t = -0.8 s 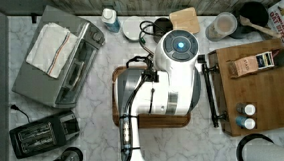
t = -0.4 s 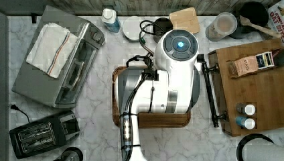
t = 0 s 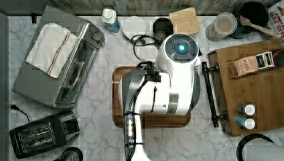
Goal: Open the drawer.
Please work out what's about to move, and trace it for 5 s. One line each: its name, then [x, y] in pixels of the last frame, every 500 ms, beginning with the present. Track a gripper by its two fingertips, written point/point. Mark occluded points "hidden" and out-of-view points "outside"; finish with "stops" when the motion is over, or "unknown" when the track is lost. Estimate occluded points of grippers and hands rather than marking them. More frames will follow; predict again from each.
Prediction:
wooden drawer with black handle: [248, 88] [248, 88] [248, 88] [248, 88] [248, 88] [248, 88] [248, 88] [248, 88] [248, 88] [242, 89] [232, 92]
gripper: [174, 81]/[153, 72] [185, 79]/[164, 81] [204, 83]/[184, 84] [216, 86]/[196, 89] [217, 82]/[197, 86] [217, 84]/[197, 87] [217, 87]/[198, 90] [216, 90]/[197, 91] [213, 93]/[195, 93] [207, 94]/[190, 96] [196, 96]/[178, 100]

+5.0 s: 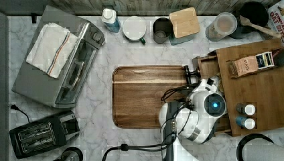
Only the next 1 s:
wooden drawer with black handle: [232, 92] [222, 94] [212, 96]
gripper: [196, 96]/[178, 100] [181, 99]/[164, 102] [170, 101]/[153, 104]

